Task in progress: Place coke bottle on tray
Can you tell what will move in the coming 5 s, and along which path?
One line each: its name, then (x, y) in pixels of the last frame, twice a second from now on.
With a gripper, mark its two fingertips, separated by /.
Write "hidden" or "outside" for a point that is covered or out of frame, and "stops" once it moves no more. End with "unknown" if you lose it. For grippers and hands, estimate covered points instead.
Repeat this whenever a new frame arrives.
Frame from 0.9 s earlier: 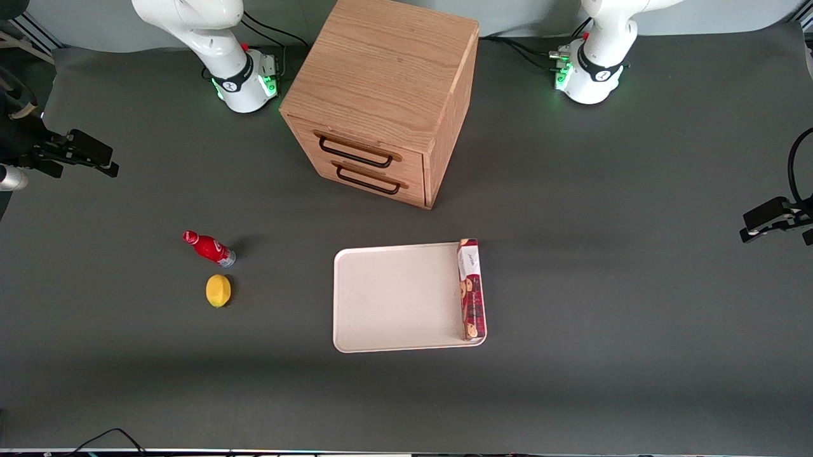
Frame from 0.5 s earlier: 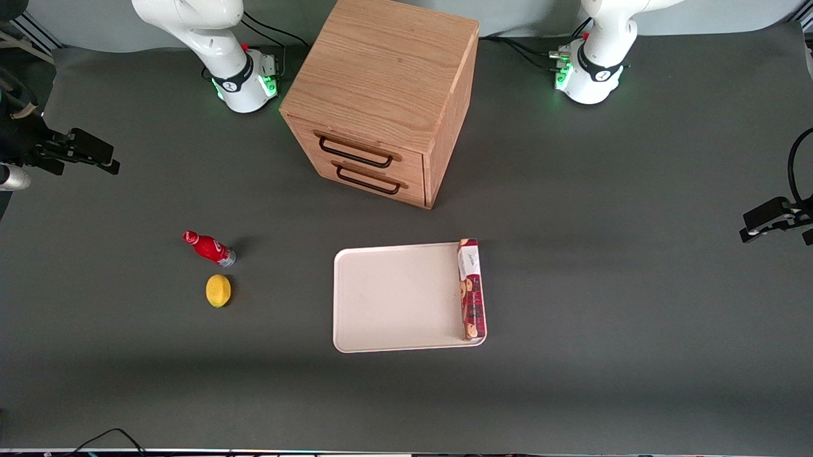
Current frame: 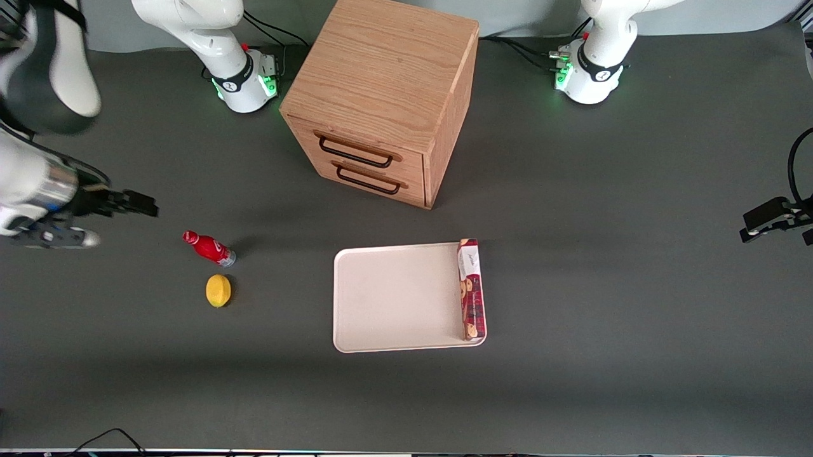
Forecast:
red coke bottle: (211, 249) (211, 249) (210, 250) (207, 251) (185, 237) (285, 256) (345, 283) (359, 292) stops
gripper: (114, 212)/(155, 212) (166, 238)/(201, 237) (188, 240)/(205, 240) (186, 241)/(198, 241) (153, 220)/(168, 219) (262, 233)/(276, 236) (336, 270)/(349, 274) (346, 277)/(364, 284) (283, 242)/(328, 252) (114, 167)/(169, 167) (112, 186)/(158, 187)

